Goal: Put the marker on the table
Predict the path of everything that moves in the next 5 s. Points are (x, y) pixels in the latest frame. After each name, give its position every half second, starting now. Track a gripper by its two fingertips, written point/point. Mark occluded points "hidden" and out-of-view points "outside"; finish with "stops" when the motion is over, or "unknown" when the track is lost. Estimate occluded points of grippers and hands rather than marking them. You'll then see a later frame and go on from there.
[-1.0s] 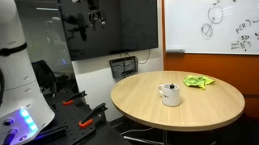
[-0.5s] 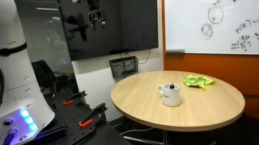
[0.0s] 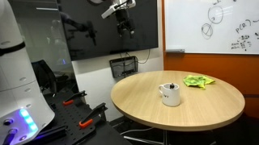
marker with black cap: (172, 93) (172, 93) (172, 93) (172, 93) (172, 93) (172, 93) (172, 93) (172, 93) (172, 93) (172, 93) (173, 87)
gripper: (132, 38)/(124, 40) (152, 54)/(141, 56) (155, 59)/(143, 61) (156, 60)/(143, 62) (160, 65)/(146, 66) (161, 71)/(150, 71) (170, 79)/(158, 78) (175, 84)/(166, 83) (176, 89)/(166, 87) (173, 90)/(169, 90) (174, 86)/(170, 86)

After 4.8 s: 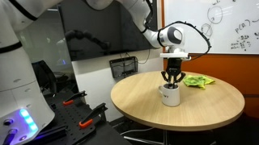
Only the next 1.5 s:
marker with black cap: (172, 93) (174, 78) (163, 68) (151, 76)
gripper: (173, 90)/(169, 89) (176, 76)/(172, 76) (165, 65)/(162, 65) (152, 76)/(149, 75)

